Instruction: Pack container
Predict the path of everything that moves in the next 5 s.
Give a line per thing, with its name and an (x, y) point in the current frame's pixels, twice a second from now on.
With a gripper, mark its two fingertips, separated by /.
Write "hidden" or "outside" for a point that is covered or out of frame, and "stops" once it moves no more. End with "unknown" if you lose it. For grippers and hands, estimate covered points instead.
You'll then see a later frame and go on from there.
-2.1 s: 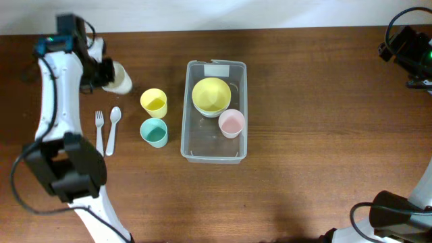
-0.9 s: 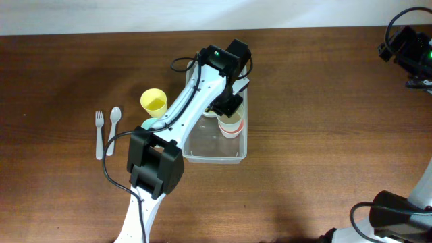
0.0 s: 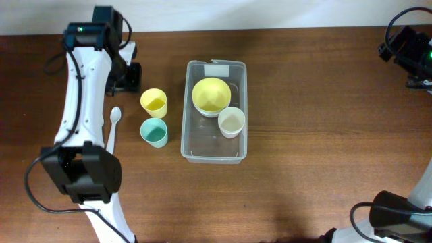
cream cup: (232, 122) (232, 122) (232, 122) (231, 122) (228, 125) (228, 128) (237, 128) stops
yellow cup: (154, 103) (161, 96) (169, 88) (178, 86) (194, 105) (213, 120) (237, 122) (230, 119) (206, 110) (210, 124) (210, 124)
robot's left gripper: (123, 90)/(140, 90) (138, 106)/(151, 106) (140, 94)/(140, 94) (182, 86)/(182, 86) (197, 110)/(197, 110) (201, 109)/(201, 109) (230, 117)/(230, 117) (227, 107)/(227, 107) (197, 105)/(197, 105) (199, 115)/(203, 117) (166, 100)/(181, 106)

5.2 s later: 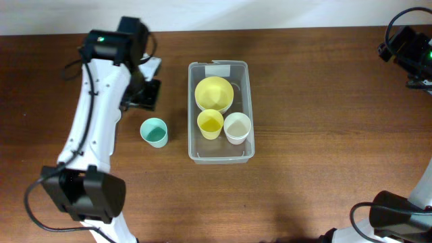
teal cup: (154, 132) (155, 128) (178, 115) (211, 108) (211, 116) stops
white plastic fork: hidden hidden hidden (99, 135) (99, 135) (99, 135) (99, 135) (99, 135) (101, 136) (104, 139) (153, 101)
robot's left gripper: (138, 106)/(154, 109) (147, 134)/(151, 134) (158, 93)/(158, 93) (207, 107)/(207, 107) (200, 110)/(204, 112) (133, 96)/(144, 98) (95, 137)/(110, 132) (83, 132)/(99, 127) (94, 132)/(102, 130) (104, 135)/(107, 134) (166, 92)/(168, 94)

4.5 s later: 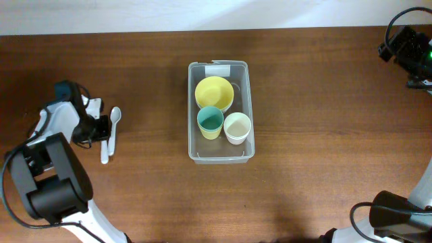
white plastic fork: (104, 139) (153, 101) hidden hidden (221, 146) stops
white plastic spoon: (114, 131) (115, 131) (115, 131) (115, 131) (115, 131) (115, 131) (126, 127) (153, 117) (179, 107) (200, 117) (216, 139)
robot's left gripper: (104, 135)/(107, 134) (166, 92)/(168, 94) (223, 130)/(223, 133) (219, 127)/(221, 157) (135, 95)/(170, 109) (101, 126)/(133, 119) (106, 129)/(131, 124) (118, 126)/(121, 126) (158, 91)/(161, 92) (216, 128)/(217, 131) (222, 135)/(222, 139)

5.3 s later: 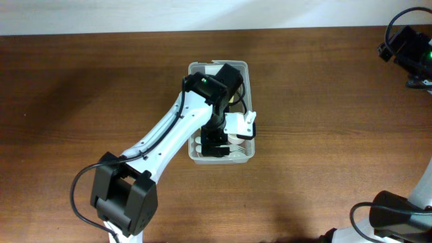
robot's left gripper: (221, 124)/(221, 155) (157, 89)/(190, 115) (73, 148)/(129, 167) (65, 133)/(118, 137) (94, 156)/(134, 156) (107, 165)/(144, 166) stops
robot's right gripper: (380, 48)/(411, 72) (380, 48)/(411, 72) (380, 48)/(411, 72) (380, 48)/(411, 71) (380, 48)/(411, 71) (380, 48)/(411, 72) (380, 48)/(411, 72) (379, 49)/(411, 72) (328, 60)/(370, 49) (318, 123)/(358, 109) (298, 172)/(333, 161)

